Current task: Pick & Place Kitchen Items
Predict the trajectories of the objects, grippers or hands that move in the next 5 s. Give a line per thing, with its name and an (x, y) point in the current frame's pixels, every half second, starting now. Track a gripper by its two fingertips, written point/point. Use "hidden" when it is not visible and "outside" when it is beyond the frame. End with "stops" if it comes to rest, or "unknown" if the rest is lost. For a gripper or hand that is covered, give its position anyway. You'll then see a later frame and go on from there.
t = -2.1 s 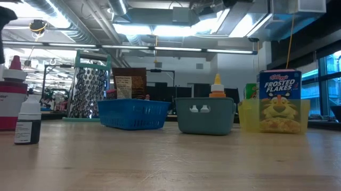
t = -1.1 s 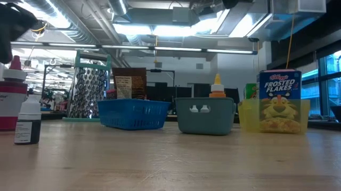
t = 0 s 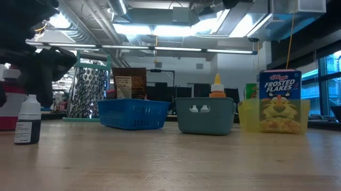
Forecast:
small dark dropper bottle with white cap: (29, 120) (29, 120) (29, 120) (28, 120) (28, 120) (27, 120) (26, 120) (26, 120) (26, 120) (22, 120) (18, 121)
robot's left gripper: (46, 104)/(2, 103) (44, 112)/(8, 112) (43, 112)/(10, 111) (42, 111)/(11, 111) (47, 112)/(18, 112) (43, 118)/(14, 118) (41, 119)/(10, 118) (41, 119)/(10, 119) (41, 119)/(10, 119) (36, 130)/(3, 130) (33, 135)/outside

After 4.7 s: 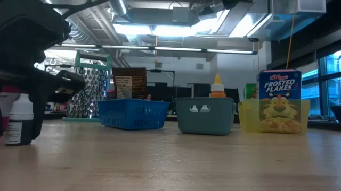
small dark dropper bottle with white cap: (20, 120) (17, 121) (18, 115) (27, 99) (32, 90) hidden hidden (124, 4) (122, 4) (119, 3) (128, 7)
robot's left gripper: (34, 134)/outside (32, 135)/outside (22, 136)/(1, 136) (23, 120)/(3, 119) (48, 87)/(34, 84) outside (119, 9)/(109, 0) (131, 15)/(122, 6) (129, 23)/(121, 15) (131, 21)/(123, 12) (139, 26)/(133, 18)
robot's right gripper: outside outside outside outside outside outside outside outside outside outside (135, 3)/(129, 2)

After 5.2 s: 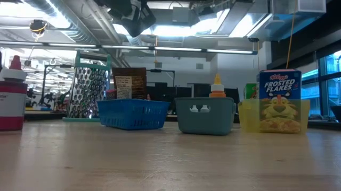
small dark dropper bottle with white cap: (132, 8) (129, 11) (127, 14) (125, 18) (127, 19) (126, 13) (123, 8) (124, 8) (124, 8) (126, 9) (129, 11)
robot's left gripper: (141, 27)/(135, 20) (141, 25)/(135, 18) (136, 26)/(131, 18) (132, 31)/(126, 24) (132, 34)/(127, 27) (133, 29)/(128, 21) (134, 24)/(129, 17) (134, 24)/(129, 16) (142, 18)/(137, 10) (142, 18)/(137, 9) (139, 17)/(134, 9)
robot's right gripper: (135, 5)/(130, 4) (140, 8)/(133, 8) (140, 11)/(133, 12) (140, 14)/(133, 16) (143, 17)/(135, 19) (138, 24)/(132, 21) (133, 14)/(128, 10) (131, 7)/(126, 2) outside outside (134, 7)/(131, 3)

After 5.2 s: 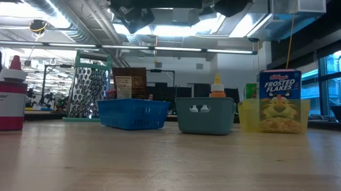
small dark dropper bottle with white cap: (129, 12) (132, 16) (134, 21) (141, 24) (165, 24) (180, 34) (188, 49) (196, 65) (196, 76) (197, 88) (198, 95)
robot's left gripper: (138, 17)/(133, 8) (136, 16)/(131, 7) (136, 16)/(130, 6) (146, 13)/outside (144, 10)/(138, 1) (122, 23)/(118, 19) (101, 36)/(96, 33) (90, 56)/(84, 54) (90, 57)/(84, 55) (87, 55)/(80, 54) (87, 54)/(80, 52)
robot's right gripper: (136, 12)/(133, 8) (136, 14)/(134, 11) (136, 15)/(134, 11) (144, 28)/(141, 25) (159, 26)/(157, 22) (195, 22)/(195, 22) (193, 38)/(194, 40) (191, 65)/(192, 67) (192, 77)/(194, 79) (192, 92)/(194, 94) (191, 96)/(192, 97)

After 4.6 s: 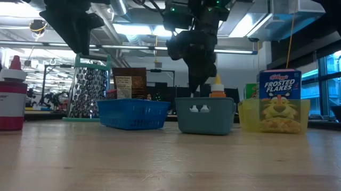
small dark dropper bottle with white cap: (198, 90) (198, 97) (198, 104) (199, 115) (199, 117) (195, 117) (194, 117) stops
gray-green plastic basket: (205, 116) (205, 116) (205, 116) (205, 116) (205, 116) (202, 116) (201, 116) (201, 116) (199, 116) stops
orange squeeze bottle with yellow tip: (217, 103) (217, 103) (217, 103) (217, 103) (217, 103) (215, 103) (215, 103) (214, 104) (211, 104) stops
robot's left gripper: (86, 55)/(79, 53) (87, 54)/(80, 52) (87, 54)/(80, 52) (87, 54)/(80, 52) (87, 54)/(80, 52) (85, 53)/(78, 51) (83, 52)/(75, 50) (83, 52)/(76, 50) (83, 52)/(76, 49) (83, 52)/(76, 49) (55, 49)/(45, 43)
robot's right gripper: (192, 93)/(193, 94) (191, 97)/(193, 99) (190, 103)/(192, 104) (192, 111)/(193, 112) (192, 111)/(193, 112) (188, 111)/(189, 112) (188, 111)/(189, 112) (188, 110)/(191, 112) (182, 106)/(186, 108) (179, 85)/(184, 90) (181, 57)/(185, 64)

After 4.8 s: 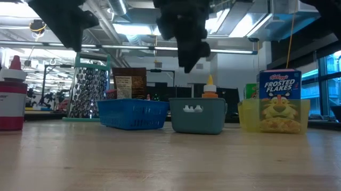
robot's left gripper: (79, 51)/(71, 48) (19, 39)/(6, 31) (23, 45)/(12, 42) (20, 59)/(10, 59) (15, 60)/(4, 59) (24, 57)/(7, 55) (27, 46)/outside (19, 57)/outside (10, 86)/outside (16, 104)/outside (34, 97)/(17, 100)
robot's right gripper: (182, 68)/(187, 73) (183, 49)/(187, 57) (214, 38)/(213, 48) (210, 5)/(205, 25) outside/(194, 19) outside/(191, 17) outside/(188, 18) outside/(185, 15) outside/(180, 13) outside/(176, 10) outside/(171, 6)

